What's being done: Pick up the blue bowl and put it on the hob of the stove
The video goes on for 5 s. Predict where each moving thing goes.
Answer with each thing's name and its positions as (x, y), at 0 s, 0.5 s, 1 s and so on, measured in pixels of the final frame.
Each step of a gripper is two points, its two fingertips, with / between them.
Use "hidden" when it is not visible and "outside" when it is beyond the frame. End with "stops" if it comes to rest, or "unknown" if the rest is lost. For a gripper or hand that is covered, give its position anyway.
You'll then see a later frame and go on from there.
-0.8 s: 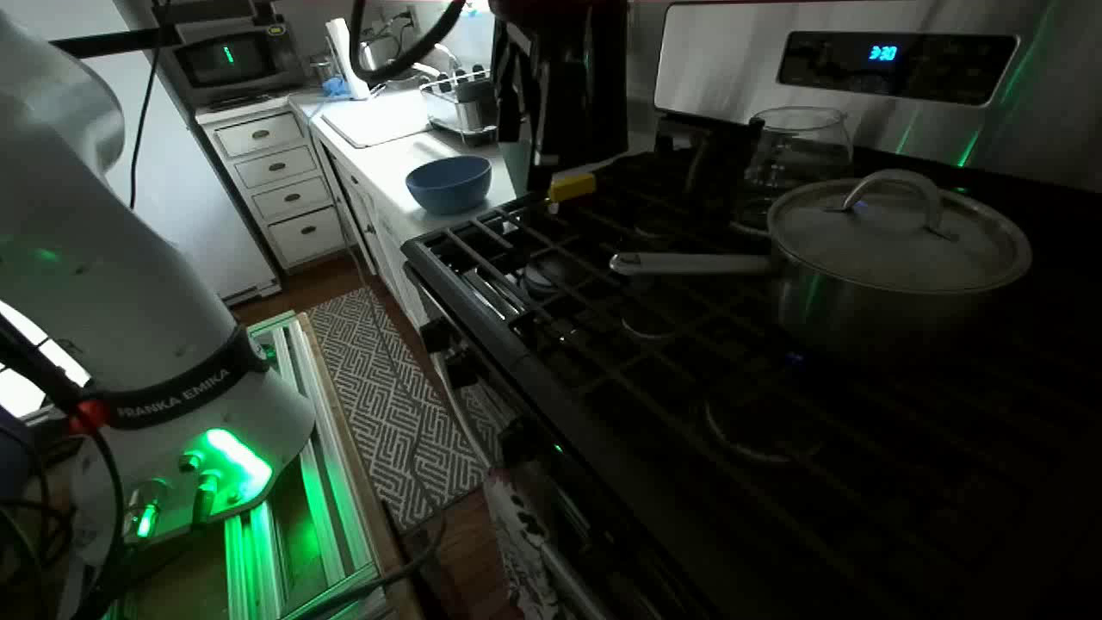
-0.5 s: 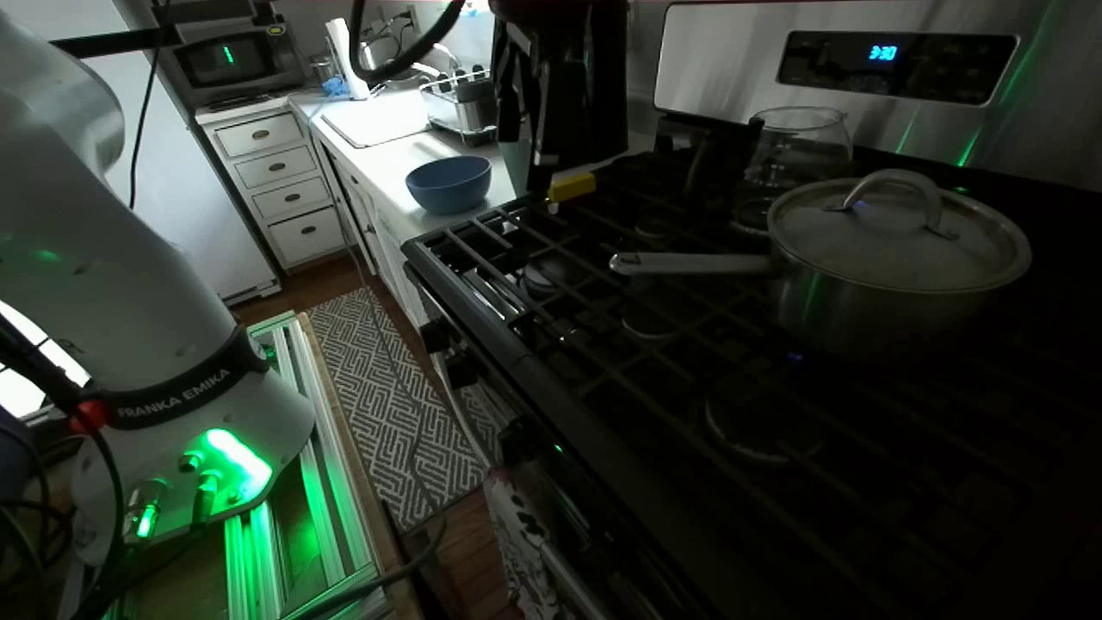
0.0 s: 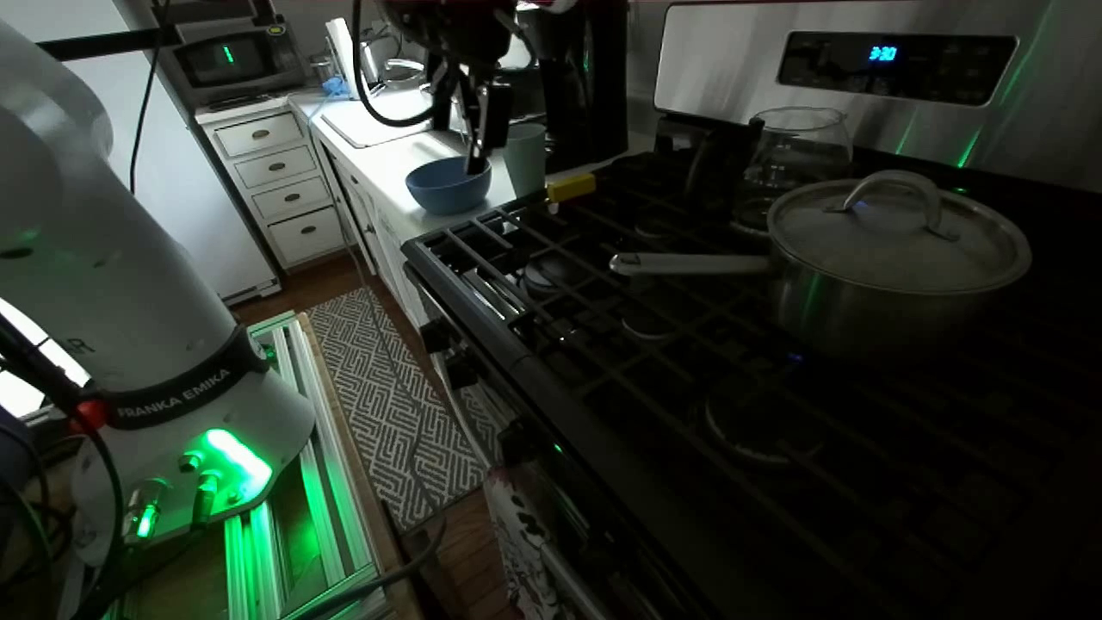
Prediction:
blue bowl: (449, 184) (449, 184) (449, 184) (449, 184) (449, 184) (446, 184) (436, 184) (426, 184) (415, 162) (418, 154) (442, 132)
gripper: (472, 171)/(441, 131) (433, 155)/(399, 115) (452, 178)/(422, 152) (479, 206)/(450, 190) (486, 180)/(458, 163) (482, 196)/(461, 183) (473, 194)/(466, 190) (462, 191)/(460, 190) (446, 172)/(445, 171) (431, 165)/(430, 164) (410, 142)/(410, 141)

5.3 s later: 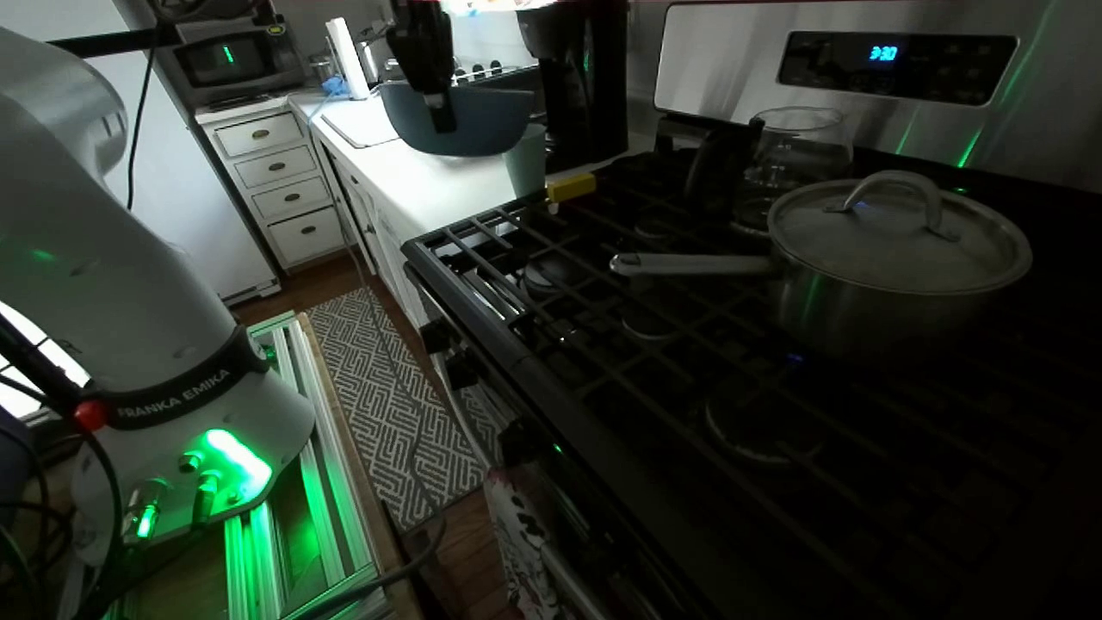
blue bowl: (458, 117) (547, 80) (623, 72) (695, 257) (767, 443) (806, 511) (824, 501) (859, 499) (914, 506) (944, 509) (945, 508)
gripper: (450, 131)/(451, 129) (483, 123)/(488, 119) (529, 131)/(535, 126) (687, 344)/(697, 335) outside (570, 521)/(580, 518) (617, 540)/(626, 537) (654, 506)/(663, 503) (737, 519)/(745, 517) (767, 535)/(780, 531) (735, 513)/(817, 481)

